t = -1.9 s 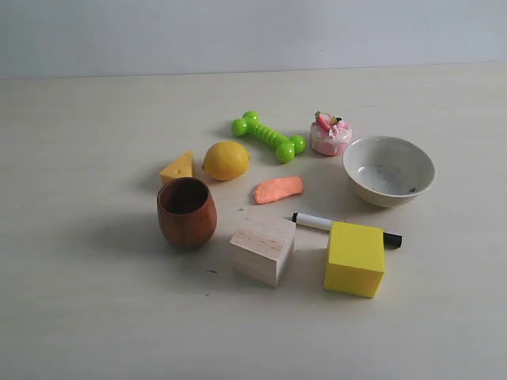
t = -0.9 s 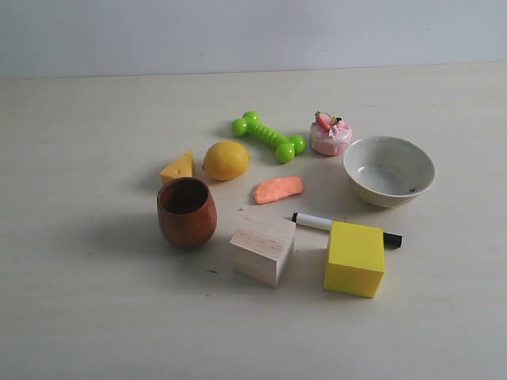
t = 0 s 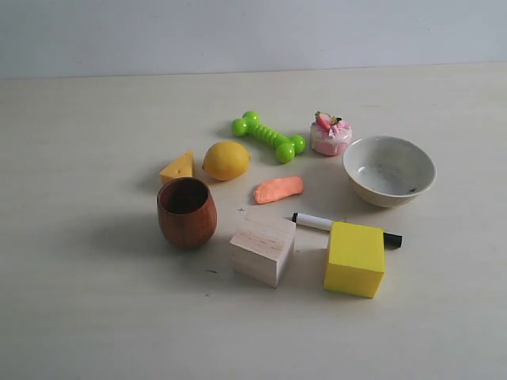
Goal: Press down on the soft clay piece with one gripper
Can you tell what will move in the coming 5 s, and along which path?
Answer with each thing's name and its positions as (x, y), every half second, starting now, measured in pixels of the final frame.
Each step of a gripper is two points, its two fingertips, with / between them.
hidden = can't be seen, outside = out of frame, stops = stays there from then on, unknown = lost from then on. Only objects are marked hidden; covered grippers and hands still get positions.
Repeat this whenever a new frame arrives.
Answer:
robot's right gripper: outside outside outside (352, 92)/(353, 92) (302, 147)/(303, 147) (293, 180)/(293, 180) (277, 180)/(277, 180) (274, 183)/(274, 183) (272, 183)/(273, 183) (274, 192)/(274, 192) (274, 194)/(274, 194)

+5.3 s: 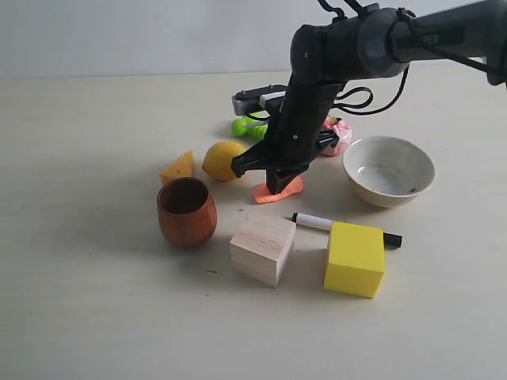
robot's right gripper: (274, 198)/(275, 198) (275, 199)/(275, 198) (275, 199)/(275, 198) (276, 201)/(276, 201) (276, 201)/(276, 201) (277, 193)/(277, 193) (279, 183)/(279, 183) (277, 143)/(277, 143) (335, 48)/(336, 48) outside outside

